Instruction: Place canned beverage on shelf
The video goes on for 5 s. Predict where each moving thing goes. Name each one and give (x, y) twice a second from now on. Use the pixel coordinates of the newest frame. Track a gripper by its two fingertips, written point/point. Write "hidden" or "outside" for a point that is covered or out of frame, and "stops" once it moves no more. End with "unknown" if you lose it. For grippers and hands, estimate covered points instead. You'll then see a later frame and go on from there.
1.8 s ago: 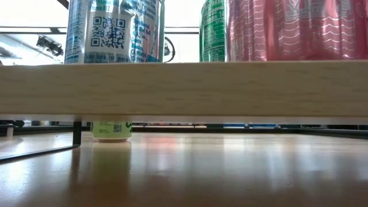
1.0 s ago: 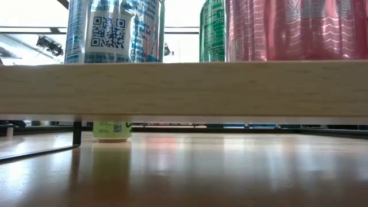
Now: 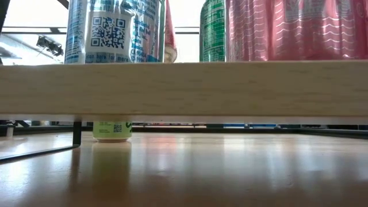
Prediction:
red can: (154, 28) (156, 26) (157, 24) (157, 30) (142, 29) (136, 29) (133, 29) hidden hidden hidden hidden
silver and blue can: (114, 28) (114, 28) (114, 28) (125, 27) (145, 27) (149, 28) (149, 28) (152, 28) (155, 28) stops
black robot gripper: outside outside outside outside outside outside (106, 45)/(161, 46) (113, 27)/(167, 31) (115, 24)/(163, 33) (86, 41)/(123, 57) (63, 19)/(111, 58)

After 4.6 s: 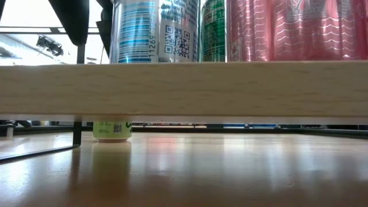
light green can: (113, 109) (113, 109) (113, 109) (113, 109) (112, 109) (110, 109) (107, 109) (104, 109) (105, 107) (118, 99) hidden
black robot gripper: (79, 45)/(113, 62) (59, 12)/(110, 57) outside outside outside outside (92, 97)/(126, 97) (87, 99)/(122, 99) (88, 96)/(123, 96) (101, 86)/(136, 86) outside

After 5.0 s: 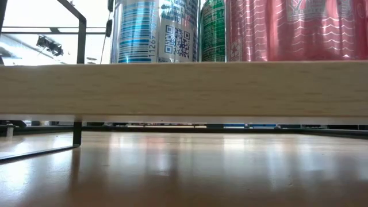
light green can: hidden (119, 36) (107, 20) (94, 26) (93, 28) (95, 28) (99, 30) (102, 33) stops
black robot gripper: outside (99, 23)/(144, 26) (81, 13)/(132, 14) (72, 9)/(122, 14) (72, 9)/(120, 14) (74, 9)/(120, 15) (76, 8)/(118, 17) (77, 6)/(115, 18) (75, 1)/(109, 16) outside outside

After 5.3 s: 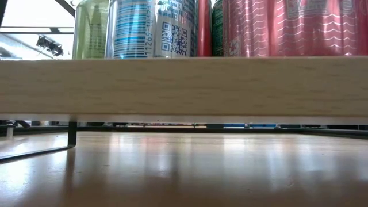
light green can: (101, 35) (92, 28) stops

